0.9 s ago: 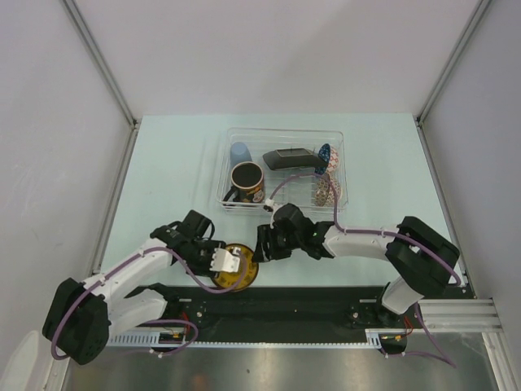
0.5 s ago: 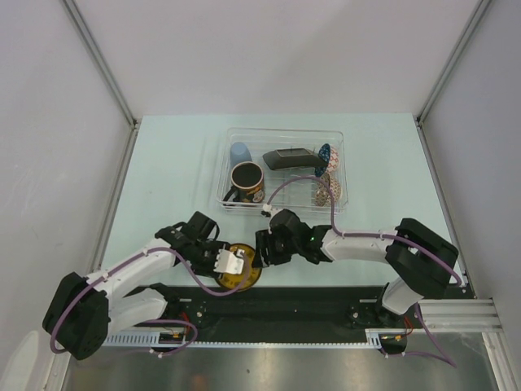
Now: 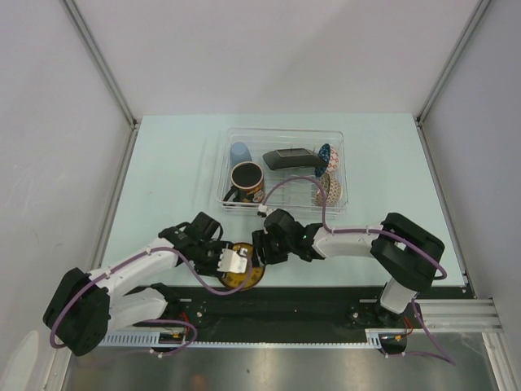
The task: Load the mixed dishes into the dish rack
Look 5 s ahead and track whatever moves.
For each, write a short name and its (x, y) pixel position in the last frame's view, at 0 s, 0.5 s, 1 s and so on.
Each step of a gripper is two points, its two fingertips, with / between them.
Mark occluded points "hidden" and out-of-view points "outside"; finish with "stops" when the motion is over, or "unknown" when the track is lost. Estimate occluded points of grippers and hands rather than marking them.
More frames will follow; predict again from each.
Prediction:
yellow patterned plate: (242, 266) (239, 265) (237, 262) (241, 261) (263, 209) hidden hidden hidden hidden hidden hidden
robot's left gripper: (218, 255)/(214, 272) (219, 255)/(215, 272) (220, 253)/(217, 270) (225, 237)/(225, 253) (180, 182)/(192, 196) (188, 202)/(200, 212) (191, 200)/(203, 209) stops
robot's right gripper: (251, 266)/(262, 263) (249, 264)/(258, 260) (246, 256)/(250, 255) (249, 254)/(251, 253) (269, 208)/(270, 207) (306, 168)/(307, 166) (312, 183)/(313, 181) (302, 182)/(302, 180) (302, 180)/(302, 178) (305, 183)/(306, 182) (301, 185)/(301, 184)

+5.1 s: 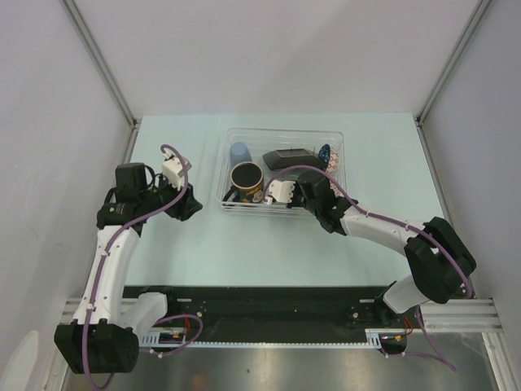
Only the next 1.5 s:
robot's right gripper: (300, 186)/(300, 184) (292, 193)/(303, 168) (300, 187)/(324, 165) (305, 203)/(332, 196)

